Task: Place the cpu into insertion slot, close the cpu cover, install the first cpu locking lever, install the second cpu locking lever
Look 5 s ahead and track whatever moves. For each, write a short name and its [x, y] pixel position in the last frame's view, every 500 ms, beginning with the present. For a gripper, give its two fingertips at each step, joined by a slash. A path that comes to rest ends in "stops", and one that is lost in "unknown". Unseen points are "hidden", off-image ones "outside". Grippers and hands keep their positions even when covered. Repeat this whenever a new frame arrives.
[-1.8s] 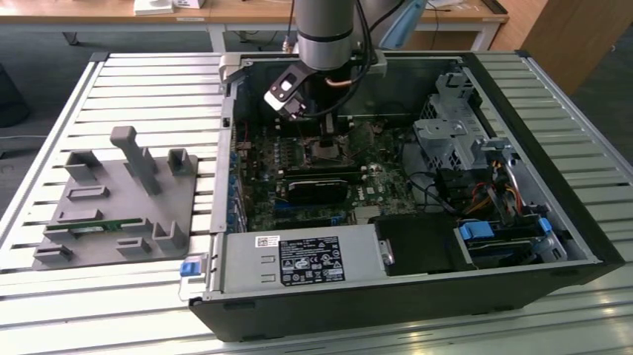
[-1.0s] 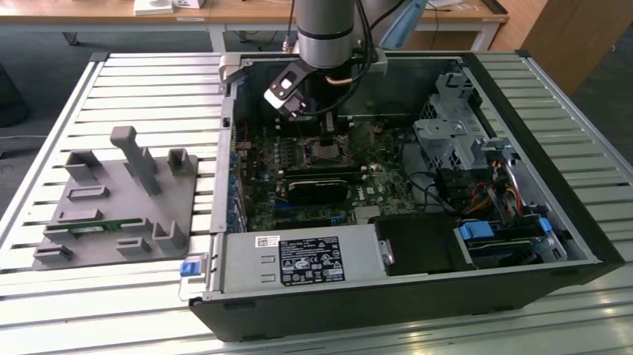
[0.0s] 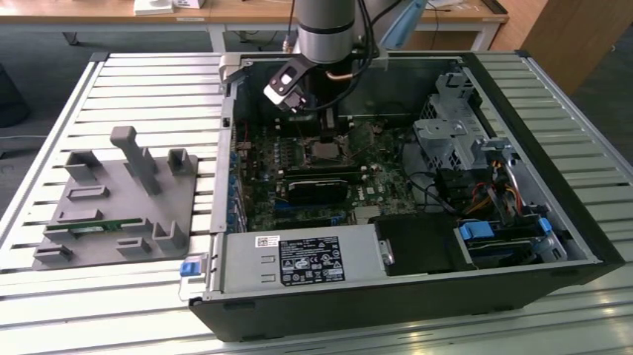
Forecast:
gripper: [326, 148]/[326, 147] [326, 145]/[326, 145] [326, 143]/[326, 143] [326, 140]/[326, 139] [326, 135]/[326, 134] [327, 129]/[327, 129] [328, 129]/[327, 128] [328, 133]/[328, 133] [333, 134]/[333, 134] [344, 134]/[344, 133] [352, 133]/[352, 133]

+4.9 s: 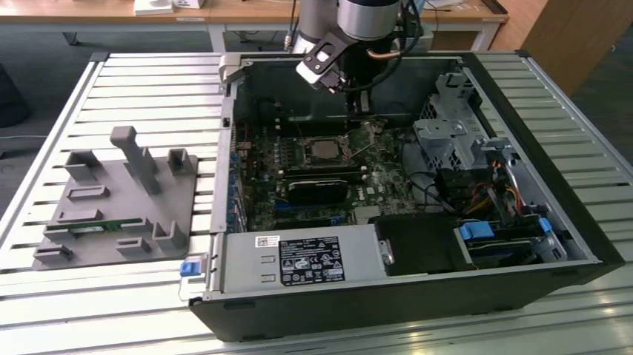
gripper: [351, 133]/[351, 133] [356, 133]/[356, 133] [357, 133]/[357, 133] [361, 133]/[361, 132] [366, 132]/[365, 132] [369, 132]/[369, 131] [373, 131]/[372, 131] [375, 132]/[375, 131] [378, 132]/[378, 132] stops

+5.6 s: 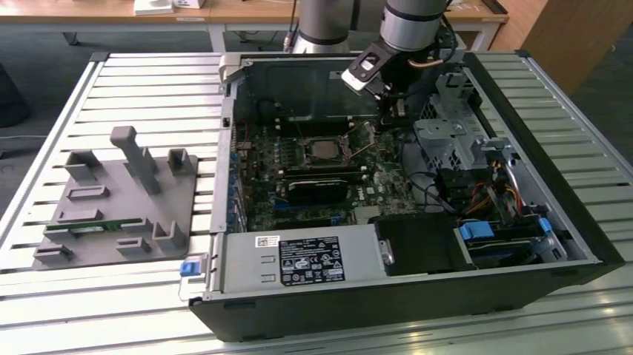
metal cpu locking lever: [362, 148] [362, 148] [361, 147] [360, 146] [357, 145] [355, 144] [352, 143] [349, 142] [347, 142] stops
gripper: [380, 135]/[380, 135] [379, 136]/[379, 136] [376, 137]/[375, 136] [372, 137]/[372, 137] [368, 137]/[368, 137] [364, 138]/[364, 137] [360, 138]/[359, 138] [356, 138]/[356, 138] [354, 139]/[354, 138] stops

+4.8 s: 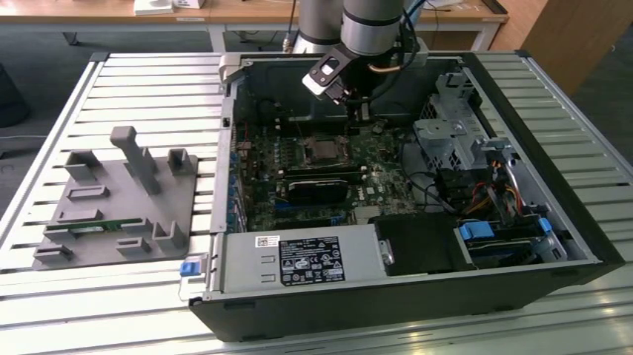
gripper: [351, 139]/[351, 139] [348, 140]/[348, 140] [344, 141]/[344, 141] [341, 142]/[341, 141] [338, 142]/[338, 142] [336, 142]/[336, 142] [334, 142]/[334, 142] [332, 143]/[332, 142] stops

